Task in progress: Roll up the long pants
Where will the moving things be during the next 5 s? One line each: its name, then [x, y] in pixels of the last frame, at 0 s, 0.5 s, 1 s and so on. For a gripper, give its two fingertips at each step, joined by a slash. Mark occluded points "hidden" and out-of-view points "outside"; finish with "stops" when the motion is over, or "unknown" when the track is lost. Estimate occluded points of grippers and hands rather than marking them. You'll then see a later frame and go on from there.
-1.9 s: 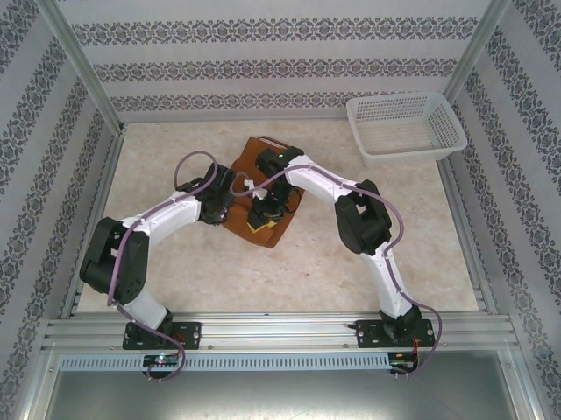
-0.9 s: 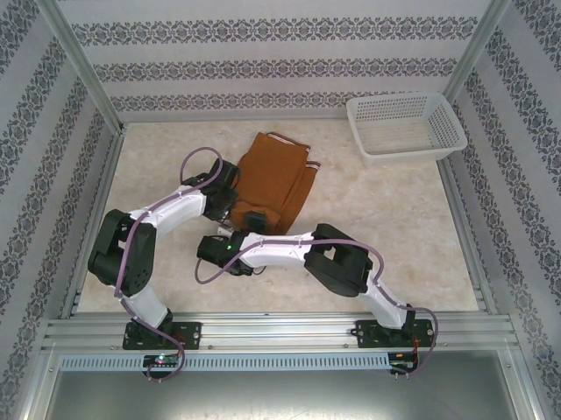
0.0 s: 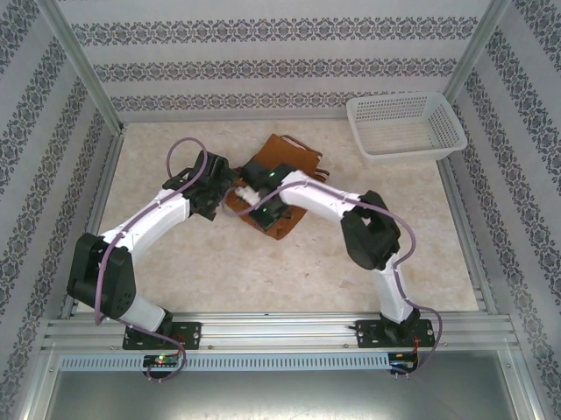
brown long pants: [277, 186] [276, 193] [276, 196] [278, 197] [282, 197] [286, 193] [289, 188] [288, 188] [287, 190] [286, 192] [289, 196]
robot's left gripper: [214, 206]/[230, 179] [213, 207]/[230, 181] [204, 186]/[218, 162] [226, 210]/[240, 192] [237, 211]/[252, 196] [250, 205]/[251, 205] [251, 204]/[252, 203] [250, 202]/[251, 202] [223, 194]/[240, 170] [217, 198]/[233, 173] [238, 196]/[257, 175]
robot's right gripper: [265, 225]/[266, 224] [258, 225]/[260, 225] [257, 228]/[258, 227] [257, 227]/[258, 226] [261, 223]/[262, 223] [266, 228]/[291, 217] [262, 244]/[277, 216] [279, 224]/[280, 221] [290, 220]/[291, 218] [278, 222]/[279, 222] [272, 222]/[273, 223]

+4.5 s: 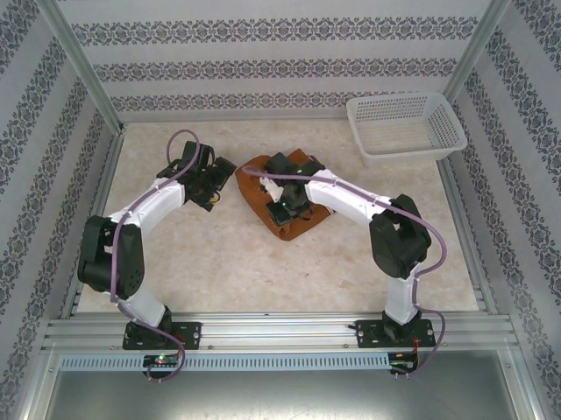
brown long pants: [286, 192] [289, 196] [293, 200] [296, 204] [295, 199] [293, 194] [295, 190] [295, 197] [283, 200] [286, 198] [289, 197]
robot's left gripper: [217, 198]/[233, 173] [239, 196]/[258, 174] [262, 193]/[279, 182] [265, 192]/[268, 190] [261, 195]/[265, 192] [256, 195]/[260, 193] [240, 198]/[262, 179] [239, 195]/[261, 176] [237, 192]/[259, 171] [236, 207]/[259, 189] [247, 190]/[269, 172]
robot's right gripper: [278, 222]/[279, 222] [272, 222]/[273, 223] [282, 220]/[283, 220] [285, 228]/[313, 221] [261, 237]/[287, 218] [279, 220]/[285, 210] [299, 220]/[301, 218] [295, 222]/[298, 222] [280, 217]/[283, 219] [281, 213]/[283, 214] [281, 212]/[283, 214]

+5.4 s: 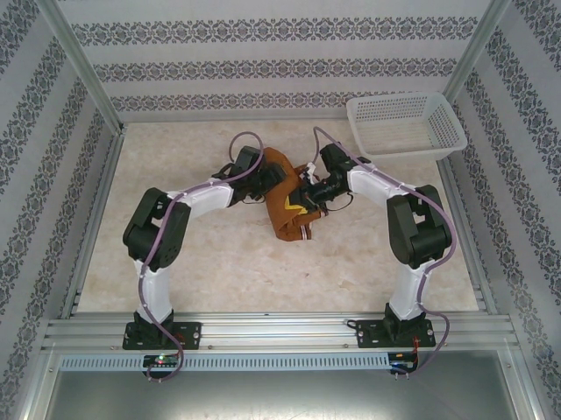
brown long pants: [291, 195] [288, 197] [285, 199] [282, 199] [283, 194] [281, 191] [279, 189] [277, 187] [277, 187] [283, 185] [294, 180]
robot's left gripper: [267, 187]/[281, 176] [275, 186]/[278, 185] [267, 191]/[269, 189] [262, 191]/[264, 189] [259, 185]/[262, 183] [260, 185]/[262, 183] [260, 185]/[262, 183] [253, 182]/[255, 180] [253, 180]/[255, 178] [234, 142]/[250, 116] [243, 187]/[261, 165]
robot's right gripper: [286, 209]/[288, 210] [283, 219]/[312, 221] [260, 213]/[291, 200] [267, 197]/[297, 184] [282, 233]/[309, 216] [255, 238]/[279, 218] [273, 217]/[287, 193] [268, 217]/[278, 199] [276, 218]/[277, 216] [287, 218]/[289, 217] [292, 209]/[294, 209]

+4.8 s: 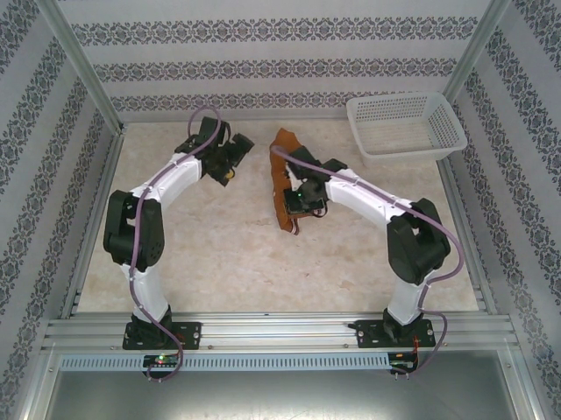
robot's left gripper: [233, 173]/[250, 149] [267, 183]/[287, 163] [300, 156]/[300, 156] [305, 163]/[305, 163] [306, 169]/[306, 169] [305, 169]/[305, 169] [304, 169]/[304, 169] [301, 167]/[302, 167] [302, 168]/[302, 168] [304, 171]/[304, 171] [303, 176]/[303, 176]
robot's right gripper: [291, 211]/[293, 211] [292, 213]/[293, 213] [293, 212]/[294, 213] [293, 212]/[294, 213] [299, 206]/[322, 218] [317, 193]/[337, 208] [308, 184]/[326, 200] [303, 175]/[316, 194] [302, 176]/[314, 196] [299, 184]/[312, 202] [285, 200]/[295, 208]

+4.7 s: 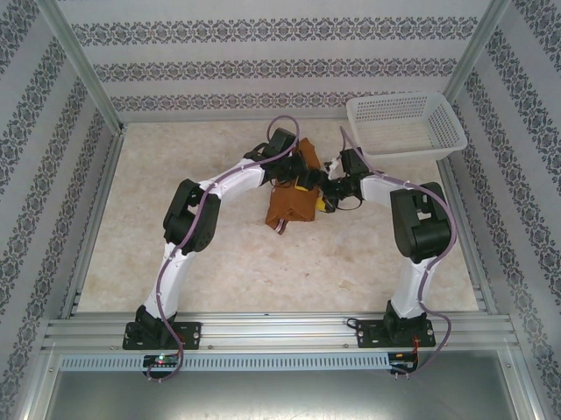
brown long pants: [295, 186] [286, 189] [275, 193] [293, 165] [331, 114] [363, 92] [387, 111] [398, 120] stops
robot's left gripper: [304, 172]/[304, 172] [302, 177]/[303, 177] [280, 155]/[305, 142] [196, 116]/[218, 92] [187, 156]/[210, 134] [186, 161]/[209, 141] [186, 167]/[207, 147] [184, 161]/[204, 141] [186, 158]/[206, 138] [157, 165]/[185, 152] [145, 199]/[176, 191]
robot's right gripper: [294, 188]/[309, 204] [288, 204]/[290, 205] [287, 197]/[289, 199] [287, 194]/[289, 196] [312, 123]/[314, 125] [385, 99]/[386, 102] [390, 124]/[391, 127] [394, 117]/[397, 123] [393, 109]/[408, 130] [384, 134]/[412, 147] [373, 188]/[403, 193]

